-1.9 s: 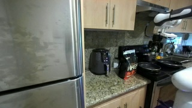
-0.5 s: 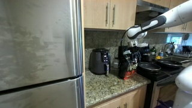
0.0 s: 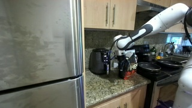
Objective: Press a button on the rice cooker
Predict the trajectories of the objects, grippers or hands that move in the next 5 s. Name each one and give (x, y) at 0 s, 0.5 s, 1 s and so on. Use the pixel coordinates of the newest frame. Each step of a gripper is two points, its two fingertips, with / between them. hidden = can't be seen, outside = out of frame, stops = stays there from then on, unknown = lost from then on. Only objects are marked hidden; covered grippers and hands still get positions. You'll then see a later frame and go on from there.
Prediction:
gripper: (125, 70)/(123, 73) (124, 67)/(122, 71) (114, 62)/(111, 66) (112, 62)/(109, 64) (109, 59)/(106, 60) (109, 60)/(105, 61) (109, 61)/(105, 61) (109, 61)/(105, 61) (109, 62)/(105, 62) (109, 63)/(105, 63) (108, 61)/(104, 62)

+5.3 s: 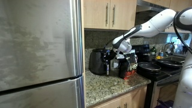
gripper: (108, 61)/(104, 62) (108, 62)/(104, 62) (107, 60)/(102, 59) (104, 55)/(100, 54) (109, 61)/(103, 59) (108, 62)/(102, 61) (107, 63)/(102, 61) (107, 62)/(102, 61) stops

